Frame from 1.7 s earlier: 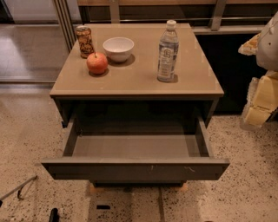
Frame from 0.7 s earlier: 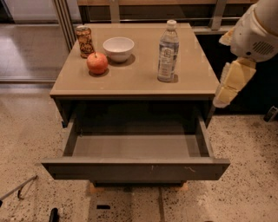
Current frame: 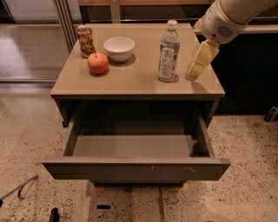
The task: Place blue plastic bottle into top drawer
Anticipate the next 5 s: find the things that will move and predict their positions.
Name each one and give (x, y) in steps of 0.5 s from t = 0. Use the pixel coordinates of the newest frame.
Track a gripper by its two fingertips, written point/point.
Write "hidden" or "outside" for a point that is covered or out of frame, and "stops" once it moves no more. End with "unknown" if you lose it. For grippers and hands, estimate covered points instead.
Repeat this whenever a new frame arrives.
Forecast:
robot gripper: (189, 78)/(195, 27) (176, 65)/(186, 20) (172, 64)/(184, 21) (174, 69)/(188, 28) (175, 73)/(191, 34) (174, 74)/(190, 36) (172, 72)/(189, 36) (167, 69)/(184, 34) (159, 65)/(175, 32) (157, 61)/(171, 35) (156, 58)/(167, 38)

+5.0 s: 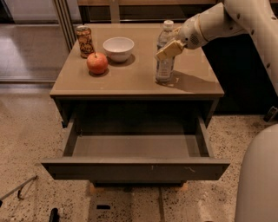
clear plastic bottle with blue label: (165, 53) (168, 56) (171, 59) (173, 61) (173, 67) (175, 85) (172, 102) (170, 116) (168, 121) (165, 126) (161, 134)
robot gripper: (156, 58)/(167, 38) (159, 61)/(170, 40) (162, 64)/(173, 42) (164, 67)/(175, 44) (163, 74)/(174, 49) (165, 91)/(175, 66) (164, 108)/(174, 84) (163, 121)/(173, 100) (162, 127)/(171, 106) (159, 132)/(168, 111) (155, 139)/(164, 119)

